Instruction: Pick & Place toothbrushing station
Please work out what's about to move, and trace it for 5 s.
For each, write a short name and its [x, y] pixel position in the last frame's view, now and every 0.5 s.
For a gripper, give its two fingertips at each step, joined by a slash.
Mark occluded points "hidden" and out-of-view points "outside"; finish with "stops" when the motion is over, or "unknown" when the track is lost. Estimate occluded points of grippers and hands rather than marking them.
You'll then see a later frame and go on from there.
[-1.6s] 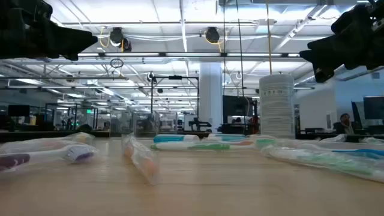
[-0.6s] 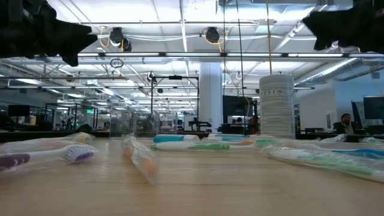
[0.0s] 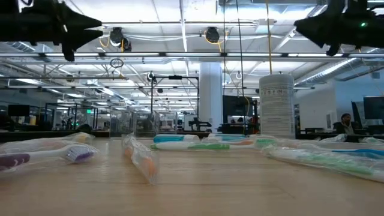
wrapped orange and white toothbrush: [59, 143] [59, 143] [57, 144] [57, 136] [95, 93] [127, 64] [130, 88] [130, 109] [131, 110] stops
robot's left gripper: [105, 33]/[104, 24] [99, 91]/[103, 84] [67, 134]/[76, 131] [65, 145]/[70, 144] [111, 99]/[111, 98] [133, 43]/[134, 43] [133, 74]/[134, 74] [139, 90]/[140, 90] [132, 93]/[138, 93] [131, 76]/[138, 75] [137, 75]/[139, 71]
robot's right gripper: [292, 33]/[293, 37] [266, 60]/[267, 62] [264, 62]/[266, 67] [264, 61]/[266, 65] [264, 57]/[266, 62] [264, 57]/[266, 62] [264, 57]/[266, 62] [264, 57]/[266, 62] [264, 57]/[266, 63] [264, 60]/[266, 65] [264, 61]/[265, 66]

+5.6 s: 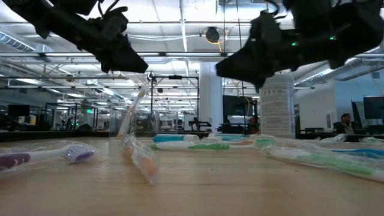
small blue mouthwash bottle: [176, 140] [176, 140] [171, 140] [166, 140] [163, 133] [159, 104] [161, 97] [164, 96] [164, 96] [164, 95] [161, 70]
robot's left gripper: [146, 71]/[148, 67] [147, 68]/[149, 64] [147, 68]/[149, 64] [147, 68]/[149, 64] [148, 61]/[147, 53] [155, 52]/[150, 31] [169, 89]/[168, 74] [173, 103]/[170, 88] [175, 100]/[173, 93] [175, 99]/[173, 93] [162, 87]/[160, 83]
robot's right gripper: [213, 70]/[215, 75] [187, 121]/[192, 123] [191, 141]/[195, 142] [187, 151]/[190, 150] [186, 147]/[188, 145] [182, 106]/[180, 100] [184, 101]/[181, 92] [188, 99]/[185, 89] [188, 98]/[185, 89] [188, 100]/[185, 88] [198, 97]/[197, 86]

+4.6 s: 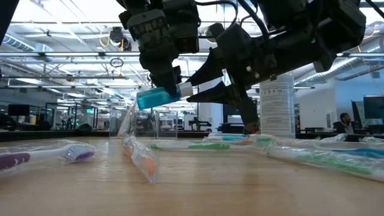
small blue mouthwash bottle: [164, 95] [160, 64] [158, 56] [154, 86] [147, 107] [146, 114] [145, 120] stops
robot's left gripper: [175, 99]/[173, 93] [162, 76]/[161, 73] [163, 50]/[164, 49] [154, 83]/[157, 82] [147, 106]/[151, 106] [146, 108]/[152, 108] [146, 107]/[153, 106] [148, 83]/[155, 80] [140, 80]/[143, 75] [139, 85]/[142, 80] [139, 84]/[142, 79]
robot's right gripper: [188, 100]/[185, 88] [198, 97]/[197, 87] [198, 100]/[198, 90] [198, 103]/[199, 94] [187, 108]/[187, 101] [187, 108]/[188, 102] [187, 108]/[188, 102] [187, 108]/[188, 102] [201, 94]/[202, 90] [275, 106]/[279, 104] [320, 127]/[328, 124]

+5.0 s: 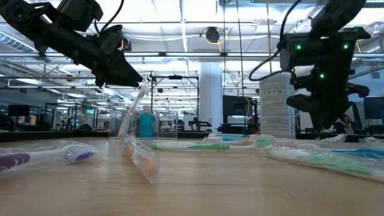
wrapped green and white toothbrush: [326, 142] [326, 142] [324, 142] [304, 130] [253, 88] [220, 45] [200, 60] [179, 76] [163, 86] [165, 76] [172, 63]
robot's left gripper: [139, 84]/[142, 79] [139, 84]/[142, 79] [139, 84]/[142, 80] [139, 84]/[142, 80] [139, 84]/[142, 80] [145, 72]/[148, 67] [147, 65]/[150, 59] [146, 64]/[150, 59] [146, 65]/[150, 60] [146, 65]/[150, 60] [147, 60]/[151, 55]
robot's right gripper: [320, 127]/[328, 124] [330, 131]/[339, 129] [331, 144]/[341, 143] [298, 135]/[300, 135] [240, 74]/[240, 74] [208, 35]/[208, 36] [170, 48]/[171, 48] [163, 69]/[164, 70] [165, 80]/[166, 80] [153, 83]/[154, 83] [171, 52]/[171, 52]

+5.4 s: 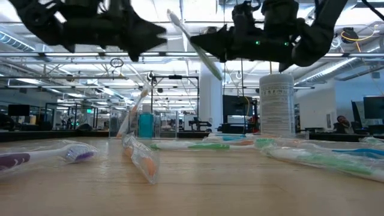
wrapped green and white toothbrush: [195, 46] [190, 37] [199, 38] [199, 49] [194, 64] [176, 79] [164, 95] [171, 107] [175, 113] stops
robot's left gripper: [167, 41]/[167, 31] [194, 34]/[192, 22] [193, 33]/[194, 24] [193, 31]/[193, 27] [189, 48]/[189, 47] [170, 54]/[170, 54] [165, 77]/[166, 77] [169, 89]/[173, 86] [173, 84]/[178, 80] [126, 76]/[127, 71] [59, 75]/[62, 66]
robot's right gripper: [191, 38]/[191, 38] [194, 32]/[194, 32] [200, 30]/[200, 30] [199, 38]/[199, 38] [200, 49]/[200, 49] [203, 66]/[205, 66] [203, 66]/[206, 66] [203, 66]/[205, 66] [203, 67]/[206, 67] [206, 83]/[208, 82] [205, 79]/[207, 78]

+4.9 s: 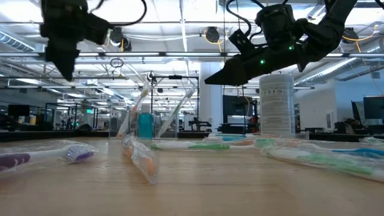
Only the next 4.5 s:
wrapped gray and white toothbrush: hidden hidden hidden hidden [47, 117] [96, 68] [128, 64] [140, 62] [130, 90] [124, 109]
robot's left gripper: [69, 79]/[71, 71] [33, 72]/[43, 55] outside outside [48, 132]/[49, 132] [112, 36]/[112, 36] [142, 67]/[143, 67] [147, 42]/[147, 42] [129, 84]/[129, 84] [127, 97]/[129, 97]
robot's right gripper: [206, 81]/[208, 80] [205, 77]/[207, 76] [204, 62]/[206, 61] [204, 62]/[206, 61] [204, 52]/[207, 52] [204, 60]/[206, 60] stops

